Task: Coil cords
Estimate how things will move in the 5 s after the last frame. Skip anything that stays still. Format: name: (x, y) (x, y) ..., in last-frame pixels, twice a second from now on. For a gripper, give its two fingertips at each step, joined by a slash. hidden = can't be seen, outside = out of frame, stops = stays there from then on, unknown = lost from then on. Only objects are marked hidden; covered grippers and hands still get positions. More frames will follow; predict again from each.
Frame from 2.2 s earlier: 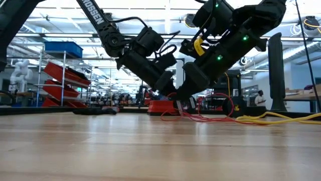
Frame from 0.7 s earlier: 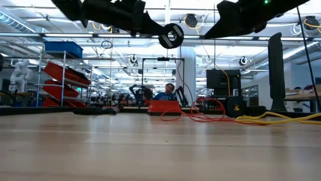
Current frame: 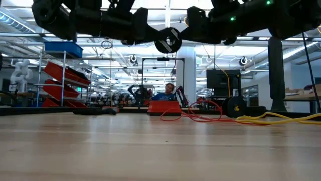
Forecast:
robot's right gripper: (180, 37)/(186, 38) (177, 41)/(184, 41) (179, 42)/(187, 42) (176, 42)/(184, 43) (176, 43)/(182, 43) (177, 43)/(182, 43) (176, 44)/(184, 44) (174, 44)/(180, 44) (175, 44)/(179, 44) stops

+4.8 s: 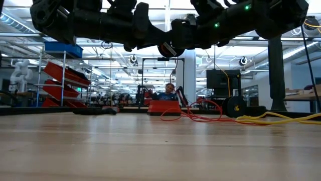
black spool with white labels: (171, 44) (174, 44) (176, 43) (177, 43) (175, 42) (175, 42) (175, 42) (174, 41) (173, 34) (175, 31) (175, 36)
robot's left gripper: (168, 37)/(171, 35) (168, 37)/(170, 36) (166, 28)/(168, 26) (163, 29)/(166, 28) (167, 33)/(169, 31) (167, 35)/(169, 34) (167, 36)/(167, 36) (166, 35)/(166, 35) (166, 26)/(166, 26) stops
robot's right gripper: (175, 45)/(179, 45) (178, 45)/(182, 44) (182, 43)/(186, 42) (181, 43)/(185, 42) (178, 42)/(182, 41) (177, 41)/(182, 41) (176, 41)/(180, 41) (192, 38)/(197, 36) (180, 55)/(185, 54) (179, 66)/(184, 65) (180, 67)/(182, 67)

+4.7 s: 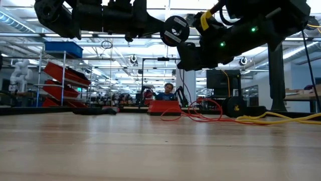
black spool with white labels: (175, 31) (174, 39) (167, 54) (164, 58) (167, 50) (167, 47) (168, 40) (172, 27) (176, 19) (176, 21) (171, 34)
red cord: (200, 108) (201, 109) (201, 109) (195, 107) (195, 107) (195, 107) (194, 106) (195, 104) (195, 102) stops
robot's left gripper: (167, 25)/(167, 25) (167, 29)/(167, 29) (162, 47)/(162, 47) (159, 48)/(159, 48) (162, 43)/(162, 43) (161, 37)/(161, 37) (162, 34)/(162, 34) (165, 19)/(165, 19) (168, 11)/(168, 11) (168, 10)/(168, 10) (164, 29)/(164, 29)
robot's right gripper: (180, 66)/(183, 66) (181, 67)/(181, 67) (188, 59)/(188, 59) (172, 50)/(172, 50) (187, 72)/(187, 72) (185, 87)/(185, 87) (186, 62)/(190, 62) (182, 51)/(187, 51) (175, 45)/(180, 45) (181, 47)/(181, 47) (188, 34)/(188, 34)

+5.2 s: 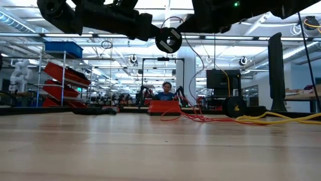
black spool with white labels: (169, 40) (172, 30) (167, 56) (163, 55) (166, 42) (167, 31) (167, 23) (169, 25) (171, 23) (173, 21) (171, 32)
robot's left gripper: (163, 31)/(163, 31) (165, 23)/(165, 23) (163, 46)/(163, 46) (157, 51)/(157, 51) (162, 33)/(162, 33) (162, 23)/(162, 23) (161, 20)/(161, 20) (163, 18)/(163, 18) (166, 17)/(166, 17) (166, 14)/(166, 14) (166, 21)/(166, 21)
robot's right gripper: (180, 30)/(180, 30) (188, 63)/(188, 63) (208, 46)/(208, 46) (191, 19)/(191, 19) (187, 38)/(187, 38) (195, 66)/(195, 66) (196, 67)/(199, 67) (191, 48)/(197, 47) (179, 45)/(185, 45) (179, 47)/(182, 47) (187, 51)/(187, 51)

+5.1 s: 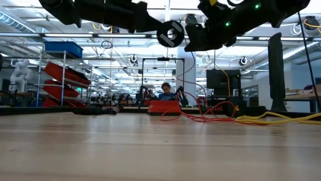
black spool with white labels: (171, 34) (169, 33) (168, 31) (168, 38) (156, 57) (159, 57) (162, 56) (166, 56) (161, 69) (157, 83) (166, 80)
red cord: (200, 104) (199, 105) (198, 107) (199, 108) (197, 107) (197, 107) (197, 108) (198, 108) (198, 109) stops
robot's left gripper: (165, 26)/(165, 26) (161, 31)/(161, 31) (162, 23)/(162, 23) (163, 30)/(163, 30) (155, 48)/(155, 48) (155, 42)/(155, 42) (162, 32)/(162, 32) (162, 48)/(162, 48) (157, 62)/(157, 62) (156, 73)/(156, 73) (163, 72)/(163, 72)
robot's right gripper: (187, 50)/(187, 50) (179, 36)/(179, 36) (175, 51)/(175, 51) (199, 71)/(199, 71) (204, 51)/(204, 51) (178, 33)/(178, 33) (177, 72)/(177, 72) (204, 80)/(204, 80) (214, 80)/(214, 80) (209, 77)/(212, 75) (181, 77)/(185, 74)

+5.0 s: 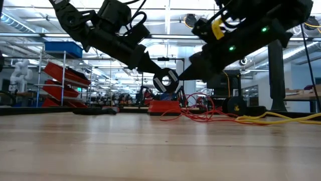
black spool with white labels: (166, 80) (167, 79) (169, 73) (171, 68) (173, 71) (186, 84) (198, 98) (203, 104) stops
robot's left gripper: (163, 72)/(163, 72) (164, 70)/(164, 70) (167, 63)/(168, 63) (167, 61)/(167, 61) (167, 60)/(167, 60) stops
robot's right gripper: (181, 77)/(185, 74) (173, 73)/(178, 71) (174, 71)/(179, 69) (177, 67)/(181, 65) (178, 66)/(181, 64) (185, 63)/(188, 61) (189, 60)/(189, 60) (189, 77)/(191, 76) (198, 83)/(199, 82) (202, 95)/(204, 95) (198, 102)/(203, 104)

